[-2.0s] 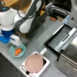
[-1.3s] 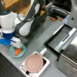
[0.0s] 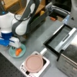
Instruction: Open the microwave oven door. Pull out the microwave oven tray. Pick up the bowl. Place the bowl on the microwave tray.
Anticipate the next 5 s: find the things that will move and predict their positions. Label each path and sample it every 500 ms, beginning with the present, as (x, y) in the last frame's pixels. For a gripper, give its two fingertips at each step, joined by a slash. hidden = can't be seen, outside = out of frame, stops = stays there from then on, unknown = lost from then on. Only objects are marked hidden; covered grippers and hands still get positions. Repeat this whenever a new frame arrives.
teal bowl: (17, 50) (17, 50) (17, 51) (19, 48) (24, 43) (28, 39) (39, 35) (51, 32) (57, 29) (62, 31) (65, 35)
orange toy carrot: (18, 52) (17, 50) (19, 52) (23, 51) (28, 47) (32, 42) (43, 39) (54, 36) (59, 33) (64, 36) (66, 39)
gripper: (8, 46)/(14, 49) (11, 48)/(12, 49) (12, 48)/(12, 49) (14, 45)/(14, 46) (15, 42)/(15, 42) (20, 36)/(21, 36) (31, 34)/(32, 34) (43, 28)/(44, 28) (49, 25)/(50, 25) (54, 29)/(55, 29) (57, 31)/(57, 31)

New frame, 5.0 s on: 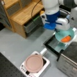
teal bowl: (65, 35) (66, 36) (66, 37) (68, 38) (71, 39) (72, 39) stops
orange toy carrot: (66, 39) (67, 40) (68, 41) (70, 42) (72, 43) (72, 43) stops
gripper: (57, 31)/(57, 31) (58, 32)/(59, 32) (59, 34)/(59, 34) (62, 35)/(62, 35) (64, 36)/(65, 36) (65, 37)/(66, 37) (62, 36)/(68, 38) (61, 34)/(70, 36) (61, 29)/(71, 31) (58, 27)/(67, 29) (54, 30)/(64, 32)

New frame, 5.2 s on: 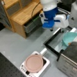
gripper: (52, 31)/(61, 32) (48, 31)/(56, 32) (45, 33)/(54, 33) (44, 35)/(52, 36) (42, 36)/(50, 37) (41, 38)/(49, 38) (42, 39)/(50, 39) (42, 40)/(50, 40) (43, 40)/(50, 40) (44, 42)/(50, 42) (45, 43)/(51, 43)

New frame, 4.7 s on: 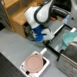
teal bowl: (72, 39) (72, 39) (72, 39) (72, 39) (72, 39) (72, 39) (73, 40) (73, 40) (75, 41) (76, 41) hidden
black-framed glass oven door: (61, 39) (61, 39) (61, 39) (61, 39) (62, 39) (62, 38) (63, 37) (65, 36) (67, 35) (69, 35) (74, 37)
gripper: (45, 43)/(51, 43) (45, 44)/(52, 44) (47, 45)/(53, 45) (48, 45)/(54, 45) (48, 45)/(54, 45) (49, 44)/(55, 44) (51, 43)/(56, 44) (53, 42)/(59, 43) (57, 40)/(63, 42) (59, 39)/(65, 40) (63, 36)/(69, 37)

